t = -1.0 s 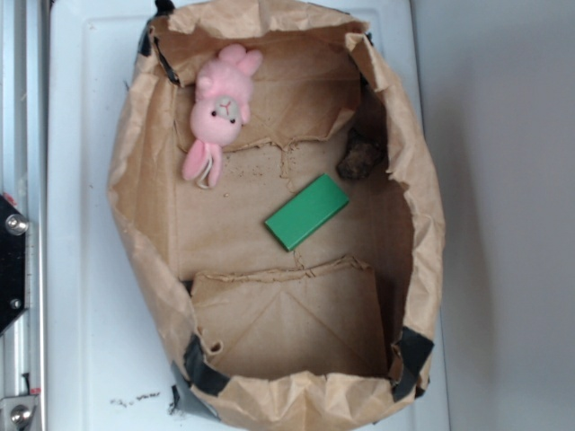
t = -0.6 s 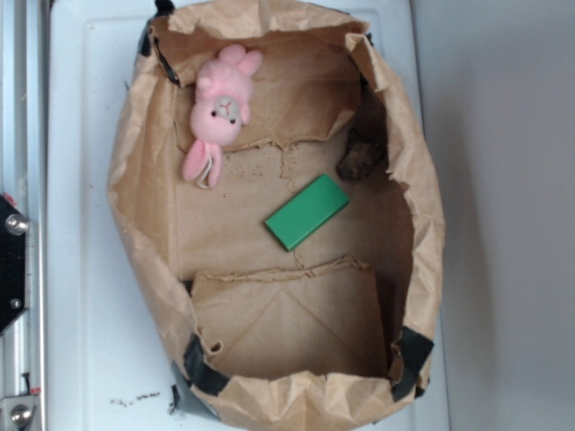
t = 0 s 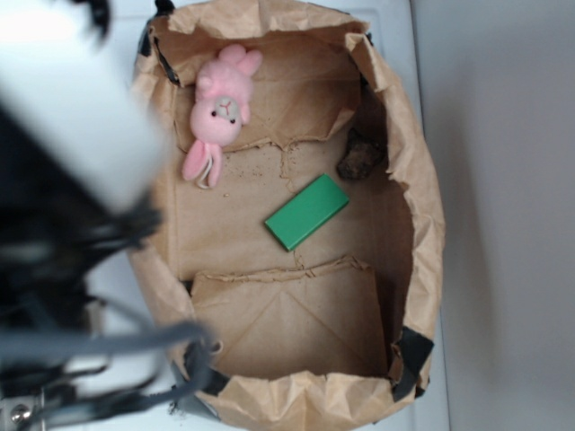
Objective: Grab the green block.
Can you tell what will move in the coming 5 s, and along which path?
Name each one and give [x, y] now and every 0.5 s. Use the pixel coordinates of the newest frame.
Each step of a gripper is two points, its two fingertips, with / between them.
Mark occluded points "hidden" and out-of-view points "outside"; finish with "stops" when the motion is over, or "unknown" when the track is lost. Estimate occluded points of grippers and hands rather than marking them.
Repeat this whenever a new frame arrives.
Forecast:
robot's right gripper: [118, 162]/[131, 305] [259, 107]/[297, 222] [259, 107]/[298, 222] [260, 107]/[301, 221] [304, 117]/[370, 200] [301, 113]/[367, 185] [301, 114]/[367, 185] [292, 139]/[350, 202] [317, 151]/[368, 212] [326, 160]/[378, 221] [334, 161]/[384, 221]

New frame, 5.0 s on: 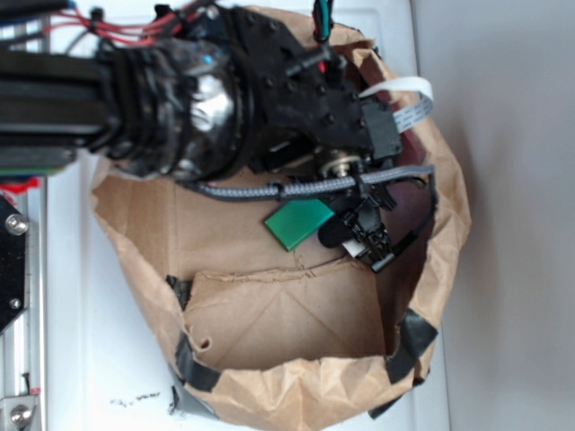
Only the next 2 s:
green block: [306, 212] [306, 212] [308, 214] [290, 198] [262, 173]
robot's right gripper: [334, 161]/[384, 221] [347, 165]/[391, 223] [355, 163]/[386, 207] [349, 144]/[380, 189] [330, 104]/[362, 157]

